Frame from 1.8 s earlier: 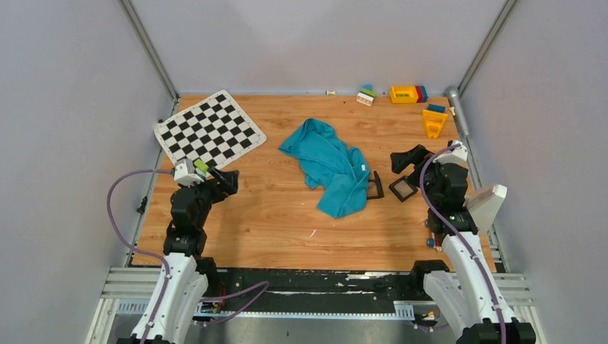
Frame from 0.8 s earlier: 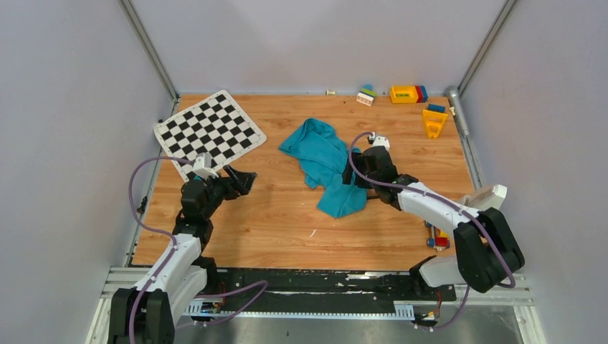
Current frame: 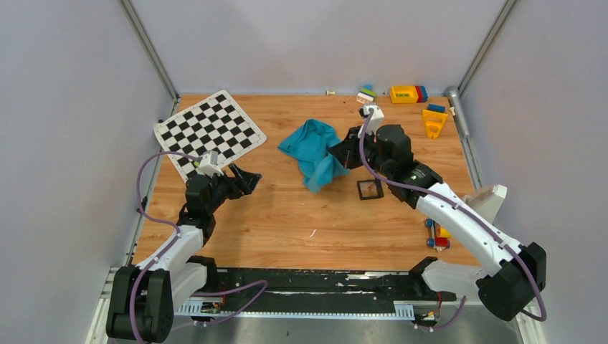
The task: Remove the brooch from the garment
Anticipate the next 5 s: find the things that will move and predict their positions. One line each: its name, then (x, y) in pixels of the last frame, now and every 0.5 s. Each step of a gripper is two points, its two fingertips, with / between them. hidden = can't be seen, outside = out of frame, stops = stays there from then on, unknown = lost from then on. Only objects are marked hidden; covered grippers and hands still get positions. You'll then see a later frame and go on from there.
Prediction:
teal garment: (314, 153) (316, 180) (317, 197) (318, 197) (316, 188) (310, 161) (298, 140) (285, 120) (272, 100) (275, 144) (278, 192)
round dark blue badge: hidden hidden hidden hidden hidden hidden hidden hidden (329, 90) (319, 158) (309, 229)
robot's left gripper: (243, 178)/(259, 174) (243, 178)/(260, 174) (249, 177)/(267, 172) (259, 171)/(273, 166) (273, 167)/(273, 167) (234, 100)/(234, 100) (146, 74)/(146, 74) (180, 91)/(180, 91) (166, 71)/(166, 71) (188, 173)/(188, 173) (206, 184)/(227, 174)
robot's right gripper: (330, 150)/(331, 150) (342, 171)/(343, 171) (362, 199)/(363, 199) (363, 199)/(363, 199) (361, 195)/(362, 195) (374, 122)/(375, 123) (392, 93)/(393, 93) (364, 115)/(365, 115) (368, 83)/(369, 83) (334, 219)/(335, 219) (335, 201)/(355, 204)

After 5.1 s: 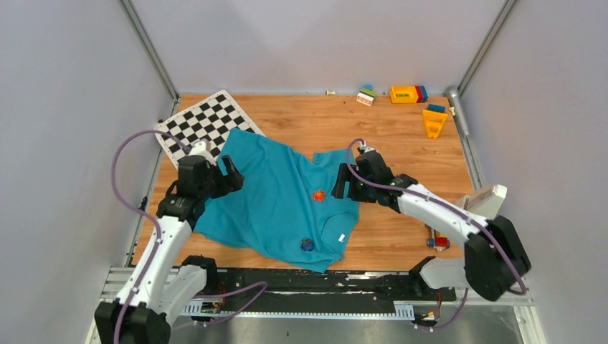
orange-gold brooch: (318, 196) (318, 196) (320, 196) (325, 192) (325, 193) (324, 198) stops
robot's left gripper: (219, 184)/(241, 177) (229, 190)/(252, 184) (240, 193)/(261, 189) (272, 179)/(289, 184) (304, 178)/(318, 186) (310, 183)/(324, 191) (314, 191)/(325, 197) (320, 196)/(320, 196) (318, 197)/(318, 197) (316, 198)/(323, 202) (317, 194)/(328, 200)
robot's right gripper: (333, 193)/(354, 196) (344, 197)/(361, 199) (350, 197)/(352, 197) (350, 183)/(351, 183) (339, 184)/(340, 184) (335, 188)/(335, 188) (334, 190)/(335, 190) (337, 189)/(338, 189) (347, 195)/(347, 195) (341, 193)/(342, 193) (335, 191)/(335, 191)

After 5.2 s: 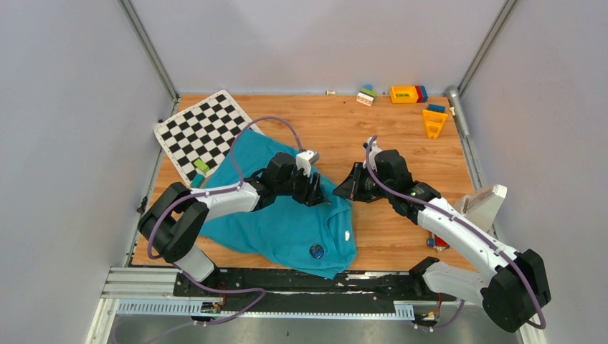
robot's left gripper: (317, 195)/(327, 200) (318, 196)/(321, 198) (318, 199)/(318, 199) (317, 200)/(317, 200) (316, 200)/(316, 200) (311, 192)/(319, 195) (314, 201)/(321, 203) (318, 195)/(323, 195) (320, 200)/(325, 199) (327, 204)/(327, 204) (323, 199)/(323, 199)
robot's right gripper: (334, 192)/(335, 192) (337, 190)/(338, 191) (337, 193)/(338, 193) (345, 191)/(346, 192) (355, 194)/(356, 194) (351, 196)/(352, 196) (345, 190)/(346, 190) (342, 193)/(343, 193) (342, 194)/(343, 194) (342, 194)/(342, 194) (349, 195)/(350, 195)

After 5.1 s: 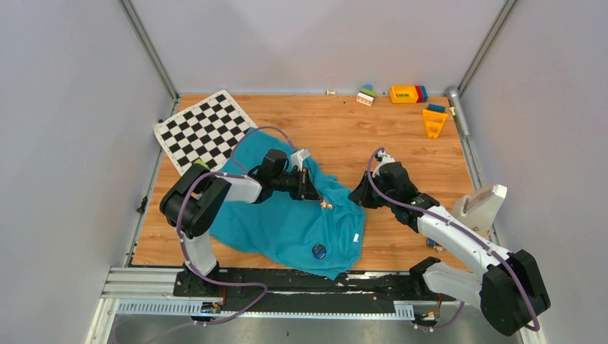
orange-gold brooch: (326, 204) (325, 202) (324, 199) (324, 197) (324, 197) (324, 197) (324, 197) (324, 197) (323, 197) (313, 196) (291, 188)
round dark blue badge: (319, 251) (319, 250) (319, 248) (318, 246) (318, 245) (318, 245) (318, 244) (318, 243) (318, 243) (315, 242) (305, 235)
robot's left gripper: (323, 200)/(323, 200) (322, 197)/(322, 197) (323, 192)/(323, 192) (323, 193)/(323, 193) (323, 193)/(323, 193) (323, 193)/(323, 193) (323, 193)/(323, 193) (323, 193)/(323, 193) (323, 194)/(323, 194) (311, 190)/(311, 190) (283, 178)/(283, 178)
robot's right gripper: (349, 196)/(351, 197) (335, 203)/(350, 204) (329, 197)/(339, 197) (328, 196)/(335, 196) (327, 198)/(333, 198) (326, 198)/(333, 199) (326, 197)/(331, 198) (327, 197)/(330, 197) (325, 197)/(332, 198) (329, 190)/(343, 190) (333, 194)/(347, 192)

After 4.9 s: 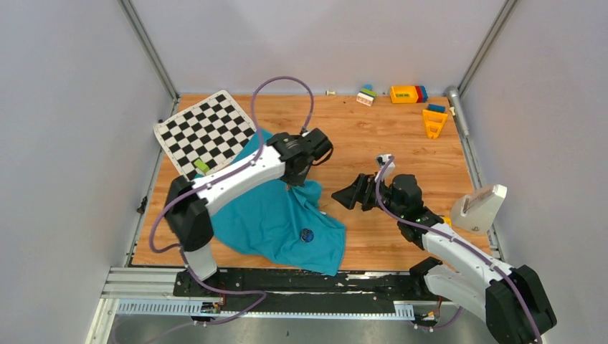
teal garment: (270, 209) (269, 209) (268, 209) (268, 209) (268, 209) (269, 208) (271, 204) (280, 203) (293, 211) stops
orange-gold brooch: (290, 187) (296, 193) (302, 199) (306, 195) (302, 190) (304, 178) (295, 157) (310, 170) (319, 174) (320, 176) (320, 179)
round dark blue badge: (306, 235) (303, 235) (301, 235) (301, 234) (300, 235) (300, 232) (303, 214) hidden hidden hidden hidden
robot's left gripper: (288, 180)/(288, 180) (292, 191)/(292, 191) (305, 197)/(305, 197) (309, 189)/(309, 189) (302, 181)/(302, 181) (303, 176)/(303, 176) (293, 158)/(293, 158) (309, 170)/(309, 170) (313, 173)/(313, 173) (314, 175)/(314, 175) (315, 179)/(315, 179)
robot's right gripper: (333, 194)/(347, 193) (326, 204)/(338, 202) (318, 211)/(326, 202) (316, 206)/(317, 205) (305, 212)/(305, 212) (308, 219)/(317, 206) (320, 193)/(334, 186) (327, 181)/(335, 178) (325, 187)/(329, 184) (322, 188)/(324, 185) (321, 187)/(322, 186)

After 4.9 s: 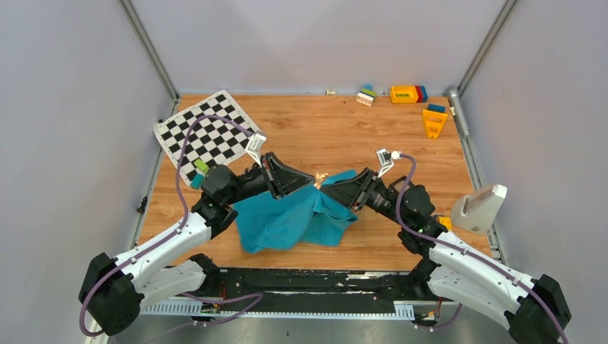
robot's left gripper: (315, 178)/(315, 178) (317, 182)/(317, 182) (316, 183)/(316, 183) (320, 184)/(320, 184) (319, 184)/(319, 184) (319, 183)/(319, 183) (312, 184)/(312, 184) (317, 184)/(317, 184) (318, 185)/(318, 185) (318, 185)/(318, 185) (320, 191)/(320, 191)
robot's right gripper: (321, 187)/(323, 186) (321, 187)/(322, 187) (320, 187)/(320, 187) (317, 192)/(319, 191) (323, 195)/(327, 192) (328, 193)/(330, 190) (326, 194)/(331, 191) (327, 194)/(327, 192) (325, 194)/(326, 193) (323, 195)/(323, 195) (320, 199)/(320, 199)

